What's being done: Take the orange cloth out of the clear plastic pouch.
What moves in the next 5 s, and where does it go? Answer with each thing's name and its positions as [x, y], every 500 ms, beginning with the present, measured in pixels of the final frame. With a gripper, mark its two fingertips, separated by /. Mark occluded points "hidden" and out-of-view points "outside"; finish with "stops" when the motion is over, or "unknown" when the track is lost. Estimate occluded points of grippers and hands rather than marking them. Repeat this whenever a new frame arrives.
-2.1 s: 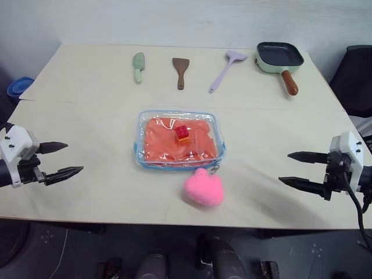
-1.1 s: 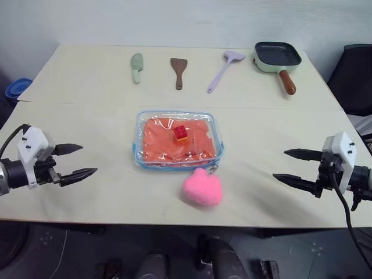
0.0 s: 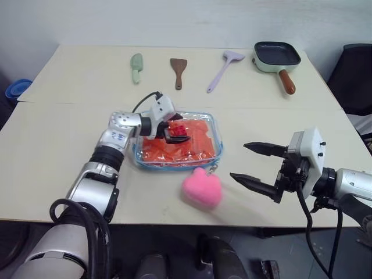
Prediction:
red and yellow toy block: [181, 133] [134, 126] [78, 128] [40, 168] [39, 170] stops
clear plastic pouch with blue trim: [178, 140] [176, 140] [174, 141] [176, 140] [174, 141] [174, 141] [176, 140] [173, 145] stops
orange cloth: [178, 141] [176, 142] [174, 142] [176, 141] [174, 142] [174, 142] [176, 141] [172, 146] stops
left gripper: [183, 117]/[191, 138] [139, 117]/[148, 131] [83, 122]/[93, 129] [55, 157]/[63, 162] [99, 126]/[115, 152] [160, 145]/[157, 173] [156, 155]/[154, 166] [148, 166]/[148, 170] [153, 162]/[149, 179] [189, 173]/[179, 189] [196, 189]/[189, 196]
right gripper: [243, 145]/[230, 174] [232, 140]/[221, 170] [217, 137]/[210, 167] [208, 141]/[204, 171] [219, 147]/[213, 176] [233, 159]/[223, 188] [236, 159]/[225, 187] [237, 162]/[227, 189] [240, 159]/[231, 188] [223, 148]/[223, 176] [207, 145]/[210, 170]

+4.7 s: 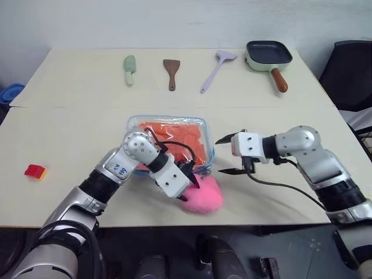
clear plastic pouch with blue trim: [170, 146] [171, 145] [169, 144] [173, 141] [179, 139] [191, 141] [190, 142] [188, 143] [187, 143] [189, 143] [200, 139]
orange cloth: [169, 146] [171, 146] [169, 145] [173, 142] [179, 140] [189, 143] [189, 144] [187, 144] [186, 144] [188, 144] [200, 141]
pink plush heart keychain: [202, 194] [202, 193] [197, 191] [175, 187] [148, 181] [112, 171] [123, 168] [125, 167] [123, 167] [124, 167] [134, 171]
left gripper: [199, 188]/[187, 201] [194, 190]/[189, 194] [188, 188]/[184, 192] [165, 185]/[162, 189] [137, 179]/[135, 184] [99, 163]/[99, 170] [105, 138]/[110, 152] [138, 139]/[138, 159] [159, 153]/[156, 167] [160, 158]/[159, 163] [177, 149]/[178, 152]
right gripper: [214, 144]/[217, 170] [202, 145]/[205, 169] [202, 158]/[204, 160] [206, 157]/[208, 160] [212, 157]/[213, 160] [222, 161]/[223, 167] [224, 154]/[222, 172] [222, 151]/[216, 172] [224, 149]/[215, 169] [227, 148]/[218, 167] [221, 165]/[216, 179]

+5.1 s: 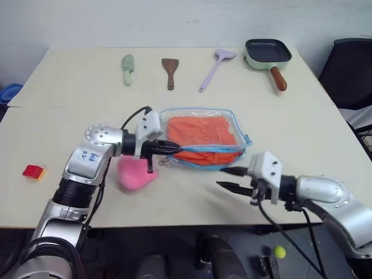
clear plastic pouch with blue trim: [203, 138] [207, 141] [209, 142] [205, 140] [202, 138] [201, 138] [200, 137] [209, 136] [209, 133] [203, 133] [208, 141]
orange cloth: [203, 140] [205, 143] [206, 144] [203, 141] [199, 139] [198, 139] [198, 139] [208, 150] [222, 179] [271, 177] [306, 139]
pink plush heart keychain: [137, 171] [137, 171] [138, 171] [138, 171] [138, 171] [138, 171] [139, 170] [140, 169] stops
left gripper: [181, 146]/[183, 150] [185, 152]/[187, 155] [187, 155]/[189, 158] [187, 155]/[189, 158] [187, 155]/[188, 158] [186, 155]/[187, 158] [186, 155]/[188, 158] [181, 140]/[183, 142] [174, 131]/[176, 134] [170, 134]/[172, 136] [180, 155]/[182, 158]
right gripper: [219, 170]/[216, 182] [214, 160]/[208, 175] [208, 157]/[202, 171] [202, 155]/[197, 168] [201, 148]/[194, 165] [199, 146]/[195, 165] [191, 154]/[190, 161] [206, 168]/[207, 171] [234, 192]/[236, 195] [284, 192]/[284, 195] [309, 151]/[306, 155]

